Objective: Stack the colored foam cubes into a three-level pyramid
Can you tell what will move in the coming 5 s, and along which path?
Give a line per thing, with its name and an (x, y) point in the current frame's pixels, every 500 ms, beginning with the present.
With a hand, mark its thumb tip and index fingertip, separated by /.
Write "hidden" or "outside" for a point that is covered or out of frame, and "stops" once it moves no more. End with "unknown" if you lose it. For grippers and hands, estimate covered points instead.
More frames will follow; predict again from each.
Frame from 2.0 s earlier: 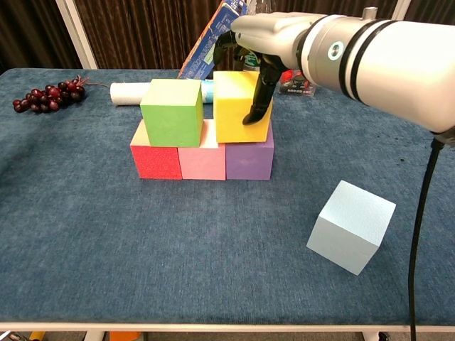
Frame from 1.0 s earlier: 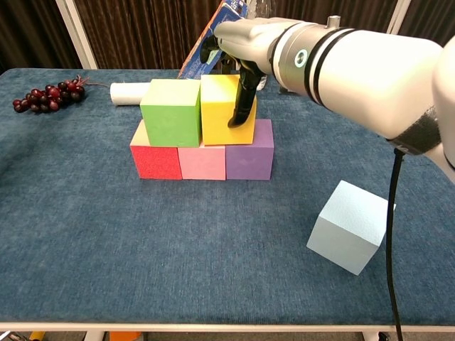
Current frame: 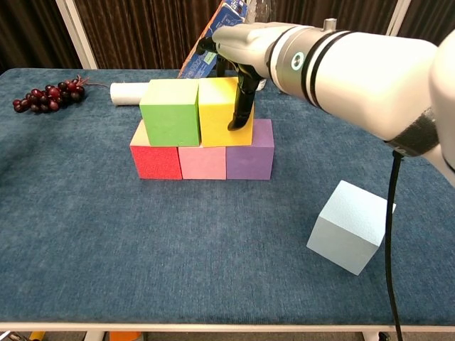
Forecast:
five-fingered robot hand: (230, 129)/(199, 52) (226, 124)/(194, 43) (210, 123)/(177, 43) (216, 119)/(184, 38) (236, 117)/(202, 33) (258, 126)/(226, 44) (272, 130)/(242, 49) (291, 134)/(260, 49) (347, 161)/(293, 72) (397, 201)/(313, 118) (386, 229)/(297, 157)

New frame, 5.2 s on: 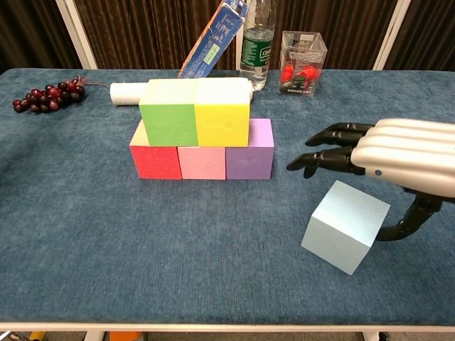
light blue foam cube: (346, 226) (340, 221) (323, 112) (277, 31) (215, 37) (186, 45) (197, 58) (196, 66) (196, 66) (196, 66) (195, 61)
five-fingered robot hand: (375, 237)/(288, 168) (365, 235)/(311, 197) (350, 131)/(301, 62) (299, 44)/(259, 0) (227, 49)/(198, 2) (193, 56)/(169, 7) (208, 67)/(182, 13) (214, 73)/(175, 11) (221, 69)/(162, 9) (222, 79)/(150, 23) (217, 76)/(158, 32)

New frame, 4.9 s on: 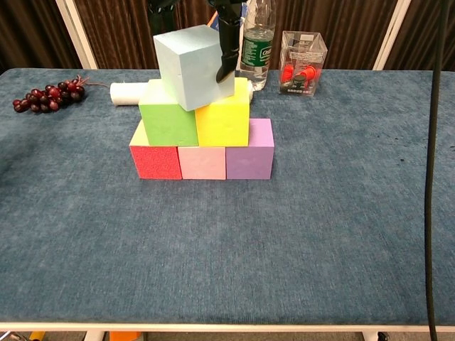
light blue foam cube: (196, 66) (191, 40) (198, 38) (195, 53) (196, 62) (195, 65) (195, 66) (194, 62) (195, 57) (196, 57) (192, 60)
five-fingered robot hand: (218, 80)/(158, 37) (211, 57)/(161, 10) (211, 55)/(176, 6) (207, 70)/(170, 20) (206, 79)/(160, 13) (203, 78)/(159, 10) (207, 77)/(148, 9) (211, 75)/(147, 16) (211, 72)/(162, 26) (211, 73)/(167, 24) (206, 77)/(165, 27)

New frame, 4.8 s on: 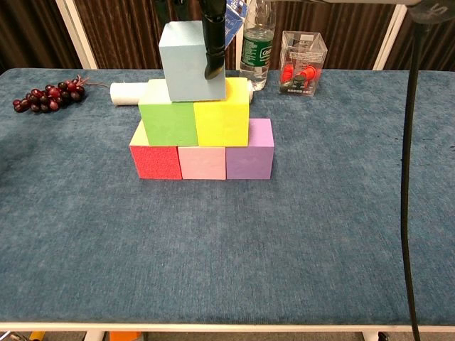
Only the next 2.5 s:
five-fingered robot hand: (208, 77)/(166, 27) (205, 77)/(163, 27) (204, 79)/(162, 29) (205, 82)/(151, 14) (237, 44)/(188, 1) outside

